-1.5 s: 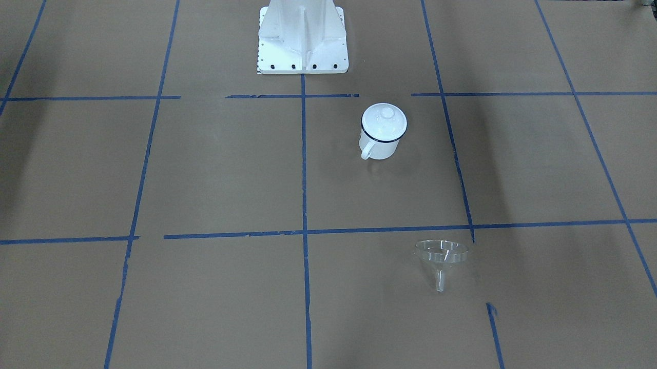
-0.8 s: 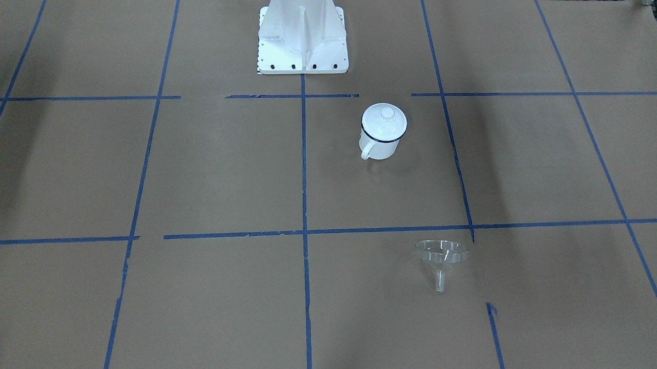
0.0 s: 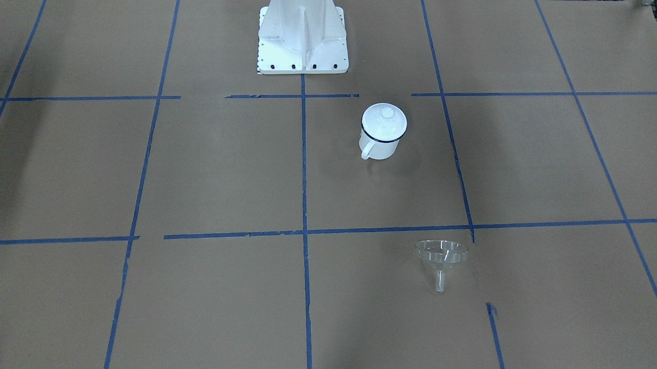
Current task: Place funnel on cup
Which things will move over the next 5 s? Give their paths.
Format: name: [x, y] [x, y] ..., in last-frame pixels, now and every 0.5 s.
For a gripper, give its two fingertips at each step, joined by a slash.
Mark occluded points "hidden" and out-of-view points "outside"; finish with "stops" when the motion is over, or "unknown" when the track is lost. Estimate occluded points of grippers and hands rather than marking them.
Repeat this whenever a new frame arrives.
robot's left gripper: outside [631, 105]/[586, 105] [527, 110]/[486, 110] [477, 125]/[436, 125] [449, 125]/[409, 123] [426, 116]/[389, 116] [412, 108]/[377, 110] [402, 107]/[373, 109] [397, 111]/[372, 112] [398, 115]/[376, 116] [397, 116]/[379, 118]

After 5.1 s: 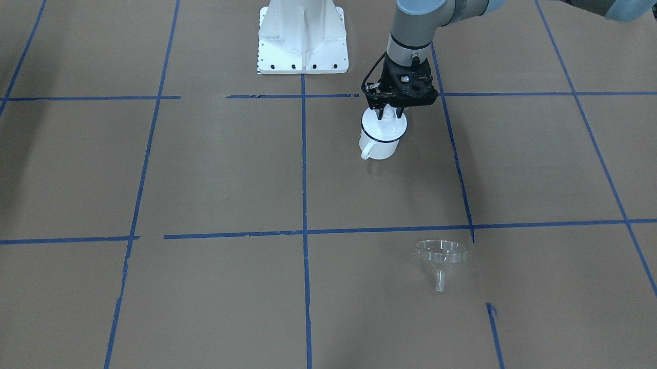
white round lid with knob: [384, 121] [392, 121] [401, 120] [410, 123] [422, 137] [434, 151] [436, 159] [434, 165] stops
robot's left gripper: [397, 116]/[380, 118] [396, 116]/[379, 117] [400, 115]/[386, 116] [425, 112]/[410, 114] [446, 121]/[432, 122] [448, 143]/[434, 144] [450, 157]/[437, 158] [450, 164]/[437, 165] [459, 160]/[424, 161] [455, 170]/[424, 183] [445, 219]/[430, 240]

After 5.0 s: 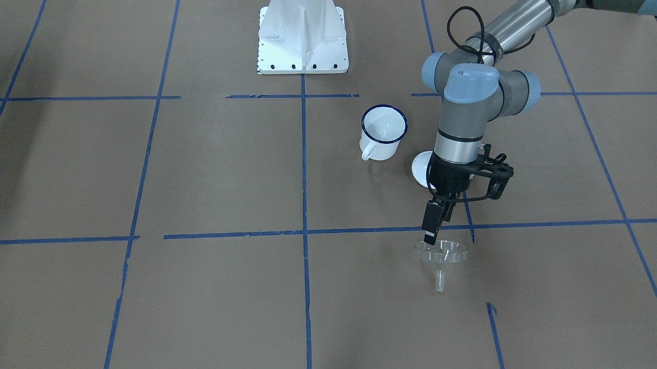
clear funnel: [440, 258] [442, 258] [444, 261] [446, 265] [449, 257] [460, 200] [463, 133] [434, 115] [408, 103] [397, 110] [388, 119]
robot's left gripper: [445, 219]/[430, 240] [454, 252]/[445, 273] [456, 263]/[448, 282] [446, 275]/[445, 276] [444, 268]/[443, 269] [450, 206]/[449, 207] [443, 139]/[441, 140] [397, 106]/[394, 107] [386, 110]/[383, 111] [376, 117]/[373, 118] [385, 124]/[357, 133]

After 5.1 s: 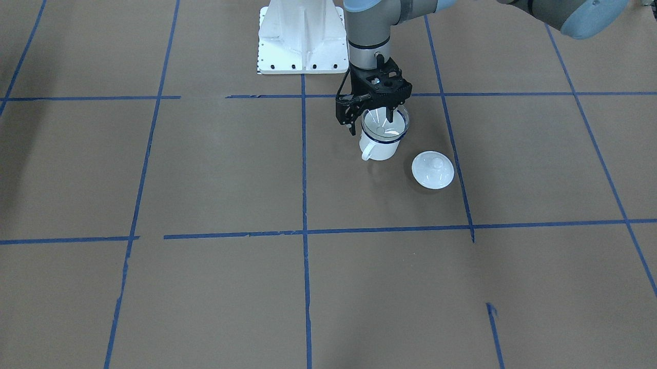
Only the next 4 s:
robot's left gripper: [387, 123]/[356, 134] [384, 121]/[347, 129] [443, 126]/[401, 128] [594, 140]/[546, 136] outside outside outside stops

